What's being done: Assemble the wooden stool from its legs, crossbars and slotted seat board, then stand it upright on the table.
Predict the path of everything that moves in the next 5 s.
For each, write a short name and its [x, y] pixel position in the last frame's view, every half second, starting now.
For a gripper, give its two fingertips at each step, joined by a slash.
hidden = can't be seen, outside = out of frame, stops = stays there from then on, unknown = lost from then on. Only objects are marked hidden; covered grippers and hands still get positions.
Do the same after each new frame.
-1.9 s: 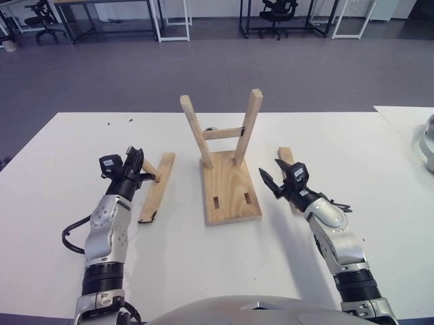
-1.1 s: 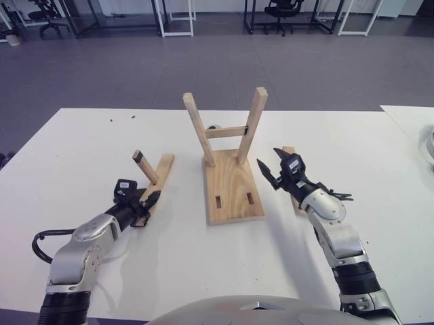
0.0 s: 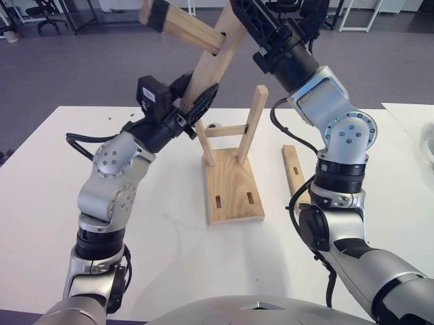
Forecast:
wooden leg with crossbar: [209, 53] [231, 72] [281, 177] [283, 175] [285, 173] [283, 172] [277, 173] stops
slotted wooden leg: [296, 180] [296, 180] [296, 180] [296, 180] [296, 180] [296, 180] [296, 180] [296, 180] [296, 180] [288, 154] [269, 89]
left gripper: [195, 72]/[218, 84] [202, 97]/[223, 110] [191, 139]/[214, 157] [184, 141]/[209, 157] [178, 142]/[204, 157] [175, 144]/[202, 158] [178, 148]/[203, 162] [178, 145]/[204, 159] [176, 142]/[203, 156] [178, 117]/[203, 129] [181, 59]/[201, 64]
right gripper: [229, 0]/[243, 0] [252, 14]/[265, 16] [302, 146]/[312, 150] [304, 145]/[315, 148] [307, 143]/[317, 147] [301, 143]/[314, 146] [283, 144]/[301, 146] [309, 118]/[330, 123] [323, 125]/[346, 129] [283, 170]/[304, 164] [272, 117]/[296, 101]

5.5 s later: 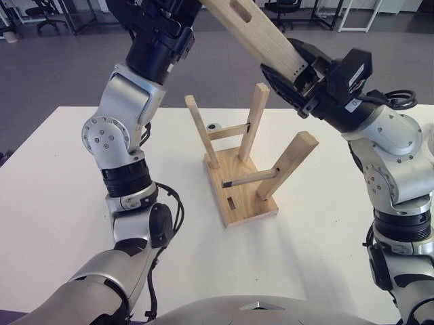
wooden seat board with two legs: [237, 167] [237, 167] [237, 167] [231, 165] [221, 161] [221, 160] [229, 156] [233, 156] [234, 156] [232, 154] [227, 167]
wooden leg with crossbar: [279, 171] [279, 171] [279, 171] [264, 171] [240, 171] [239, 170] [250, 164] [261, 164] [262, 166] [259, 162] [222, 185]
slotted wooden leg: [250, 24] [219, 54] [169, 94] [154, 128] [162, 157] [178, 160] [191, 156] [198, 160] [200, 159] [198, 156] [175, 160]
left gripper: [183, 0]/[199, 0] [164, 23]/[175, 22] [135, 66]/[145, 64] [130, 103]/[139, 100] [142, 136]/[150, 134] [166, 150]/[181, 148] [180, 147]/[200, 151] [158, 38]/[180, 48] [197, 95]/[215, 106] [200, 90]/[214, 102] [163, 142]/[177, 150]
right gripper: [261, 64]/[288, 39] [271, 94]/[294, 71] [295, 135]/[313, 118] [280, 170]/[295, 153] [238, 200]/[251, 181] [255, 191]/[269, 175] [260, 159]/[277, 144] [278, 61]/[301, 51] [250, 88]/[269, 82] [263, 95]/[279, 91] [240, 157]/[250, 145]

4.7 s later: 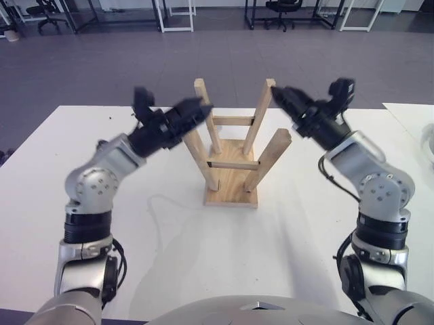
wooden seat board with two legs: [233, 152] [224, 177] [227, 179] [256, 173] [254, 179] [250, 183] [245, 187] [243, 175] [243, 167] [244, 186] [244, 187]
wooden leg with crossbar: [260, 160] [197, 201] [192, 201] [210, 173] [200, 175] [200, 165] [201, 155] [198, 137] [195, 144] [198, 180] [199, 181]
slotted wooden leg: [199, 154] [159, 165] [157, 163] [207, 136] [210, 137] [205, 144] [200, 150] [196, 150] [192, 177] [189, 227] [190, 226]
left gripper: [202, 97]/[213, 106] [138, 171]/[153, 179] [158, 202]/[171, 219] [141, 180]/[160, 191] [175, 199]/[192, 205] [180, 197]/[194, 206] [186, 195]/[196, 207] [185, 175]/[192, 186] [177, 151]/[184, 151] [161, 155]/[172, 147] [125, 149]/[146, 145]
right gripper: [271, 87]/[285, 87] [220, 204]/[227, 183] [258, 173]/[269, 162] [288, 190]/[301, 180] [287, 208]/[300, 197] [280, 209]/[292, 197] [274, 211]/[285, 197] [280, 190]/[289, 178] [301, 158]/[308, 157] [307, 154]/[317, 161] [306, 141]/[324, 143]

